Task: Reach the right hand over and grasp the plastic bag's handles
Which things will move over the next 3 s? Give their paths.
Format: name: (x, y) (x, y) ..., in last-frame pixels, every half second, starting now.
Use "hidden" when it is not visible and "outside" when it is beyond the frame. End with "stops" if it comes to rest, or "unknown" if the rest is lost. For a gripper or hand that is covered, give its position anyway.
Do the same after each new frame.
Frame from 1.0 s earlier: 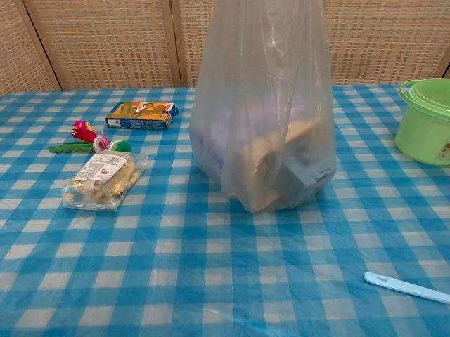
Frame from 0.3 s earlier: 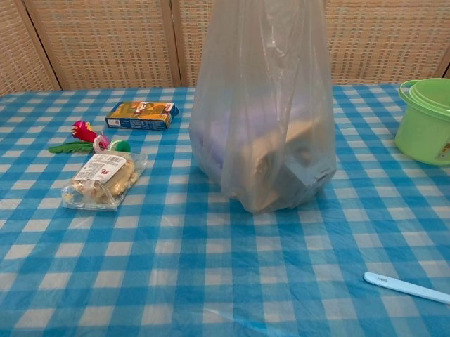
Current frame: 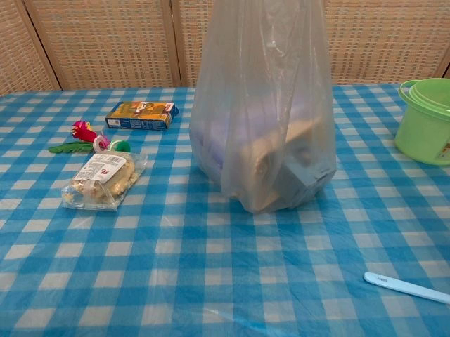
translucent plastic bag with items: (263, 105) (263, 105) (262, 107) (242, 103) (245, 108) (249, 113) (251, 118)

